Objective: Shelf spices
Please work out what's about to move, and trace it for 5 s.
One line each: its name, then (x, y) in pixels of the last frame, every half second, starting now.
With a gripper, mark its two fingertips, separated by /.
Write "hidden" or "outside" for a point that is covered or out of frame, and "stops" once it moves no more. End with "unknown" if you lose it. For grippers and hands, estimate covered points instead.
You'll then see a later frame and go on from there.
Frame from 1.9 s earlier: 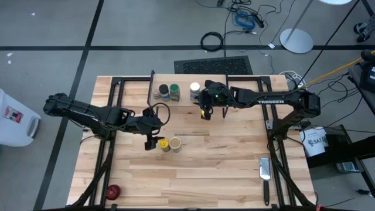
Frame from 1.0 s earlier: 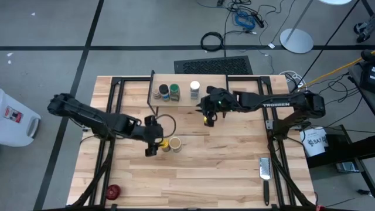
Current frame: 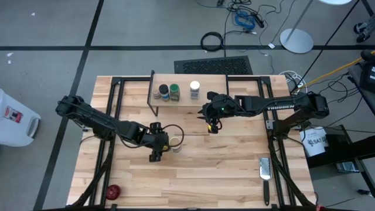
yellow-lidded spice jar: (165, 145) (164, 146) (164, 147) (167, 143) (172, 135) (177, 128) (179, 127) (182, 127) (184, 127) stops
tan-lidded spice jar: (175, 144) (175, 144) (175, 144) (177, 143) (181, 142) (184, 141) stops
robot's left gripper: (165, 138)/(165, 150) (165, 139)/(165, 149) (161, 139)/(161, 149) (169, 134)/(168, 144) (171, 129)/(171, 140) (175, 119)/(176, 130) (178, 119)/(179, 130) (180, 119)/(181, 129) (184, 120)/(185, 130) stops
robot's right gripper: (198, 117)/(198, 113) (198, 117)/(198, 113) (198, 117)/(198, 113) (197, 112)/(198, 108) (189, 127)/(189, 119) (185, 131)/(186, 118) (183, 132)/(184, 119) stops

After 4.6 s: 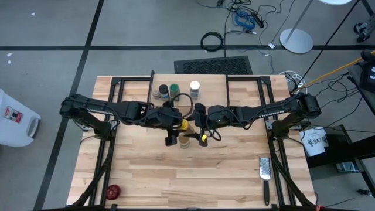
yellow-lidded spice jar: (186, 127) (186, 126) (186, 125) (188, 119) (201, 103) (206, 93) stops
robot's left gripper: (184, 119)/(185, 130) (184, 119)/(186, 129) (184, 118)/(186, 130) (181, 104)/(184, 121) (163, 93)/(170, 109) (163, 96)/(170, 112) stops
robot's right gripper: (184, 135)/(184, 122) (183, 132)/(183, 121) (183, 130)/(183, 121) (185, 124)/(185, 116) (197, 108)/(198, 99) (203, 97)/(204, 89) (205, 93)/(206, 85) (201, 93)/(202, 86) (202, 93)/(203, 86) (203, 92)/(205, 82) (213, 93)/(217, 84)

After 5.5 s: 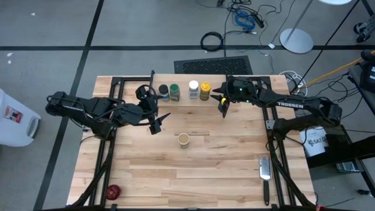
robot's left gripper: (164, 97)/(170, 113) (164, 97)/(170, 113) (167, 101)/(171, 118) (177, 118)/(178, 134) (182, 131)/(182, 145) (185, 132)/(186, 146) (184, 133)/(184, 148) (183, 134)/(182, 148) (184, 131)/(183, 146) (184, 130)/(183, 145) (184, 134)/(183, 145)
robot's right gripper: (211, 95)/(213, 91) (210, 93)/(210, 92) (211, 94)/(211, 93) (207, 115)/(207, 114) (207, 126)/(207, 125) (207, 128)/(207, 127) (208, 128)/(208, 127) (207, 131)/(207, 127) stops

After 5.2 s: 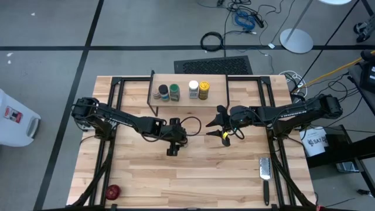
tan-lidded spice jar: (183, 140) (185, 138) (186, 138) (187, 137) (189, 136) (190, 135) (190, 134) (190, 134) (190, 133) (201, 118) (212, 104)
robot's left gripper: (184, 134)/(183, 145) (184, 132)/(184, 144) (187, 130)/(186, 142) (189, 130)/(188, 142) (189, 130)/(189, 143) (190, 130)/(190, 142) (191, 129)/(191, 141) (191, 129)/(191, 141) (191, 124)/(191, 140) (180, 118)/(183, 134) (174, 125)/(177, 141)
robot's right gripper: (207, 133)/(206, 126) (206, 135)/(205, 127) (195, 142)/(194, 130) (191, 142)/(190, 130) (192, 146)/(189, 134) (191, 142)/(189, 130) (190, 141)/(189, 128) (190, 140)/(189, 129) (190, 140)/(189, 129) (191, 138)/(190, 127) (206, 117)/(206, 105)

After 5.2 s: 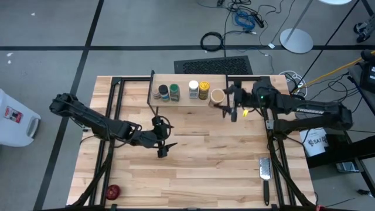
tan-lidded spice jar: (216, 98) (218, 91) stops
robot's left gripper: (174, 127)/(177, 143) (175, 128)/(178, 143) (175, 128)/(177, 143) (175, 128)/(177, 143) (175, 129)/(177, 144) (175, 130)/(178, 145) (176, 130)/(178, 145) (180, 129)/(182, 144) (179, 130)/(181, 140) (177, 129)/(177, 134) (177, 135)/(177, 135)
robot's right gripper: (213, 106)/(215, 94) (216, 95)/(218, 85) (215, 95)/(216, 85) (214, 96)/(216, 87) (216, 96)/(217, 86) (218, 95)/(220, 83) (229, 104)/(230, 91) (231, 120)/(229, 111) (231, 121)/(230, 120) stops

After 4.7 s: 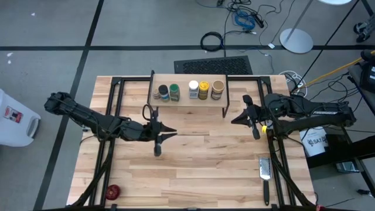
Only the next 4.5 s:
robot's left gripper: (177, 131)/(177, 134) (176, 136)/(176, 137) (168, 133)/(168, 133) (162, 130)/(162, 130) (160, 132)/(160, 132) (159, 132)/(159, 132) (159, 133)/(159, 133) (157, 135)/(157, 135) (154, 133)/(154, 133) (150, 131)/(150, 131)
robot's right gripper: (231, 122)/(231, 122) (230, 124)/(230, 124) (226, 127)/(226, 127) (225, 127)/(225, 127) (226, 130)/(226, 130) (226, 130)/(226, 130) (227, 131)/(227, 131) (227, 131)/(227, 131) (227, 133)/(227, 133) (230, 131)/(230, 131)

